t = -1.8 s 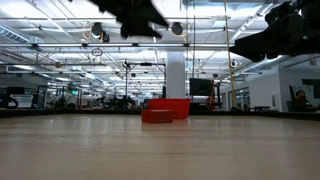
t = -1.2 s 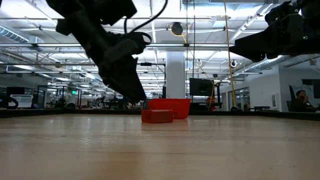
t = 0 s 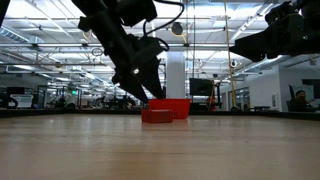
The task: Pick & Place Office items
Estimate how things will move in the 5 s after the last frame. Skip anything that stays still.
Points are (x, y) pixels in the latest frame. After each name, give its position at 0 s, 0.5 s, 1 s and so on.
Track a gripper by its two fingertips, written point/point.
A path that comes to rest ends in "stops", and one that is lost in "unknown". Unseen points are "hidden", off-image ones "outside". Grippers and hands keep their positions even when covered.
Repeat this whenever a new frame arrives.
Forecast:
small red box: (157, 116) (157, 116) (157, 116) (157, 105) (155, 77) (155, 54) (157, 54) (158, 62) (159, 85) (160, 98) hidden
robot's left gripper: (148, 101)/(161, 97) (151, 119)/(165, 121) (146, 125)/(160, 128) (145, 127)/(156, 129) (146, 113)/(154, 113) (157, 56)/(164, 51) (156, 63)/(163, 59) (159, 73)/(166, 68) (161, 99)/(169, 95) (163, 101)/(172, 96) (165, 99)/(175, 93)

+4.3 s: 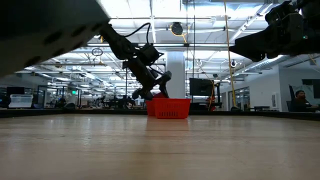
robot's left gripper: (159, 103)/(169, 98) (165, 100)/(175, 94) (170, 82)/(177, 72) (135, 56)/(140, 50) (127, 51)/(120, 36) (92, 16)/outside (75, 9)/outside (76, 15)/outside (81, 31)/(70, 17) (83, 49)/(74, 39) (83, 49)/(75, 43)

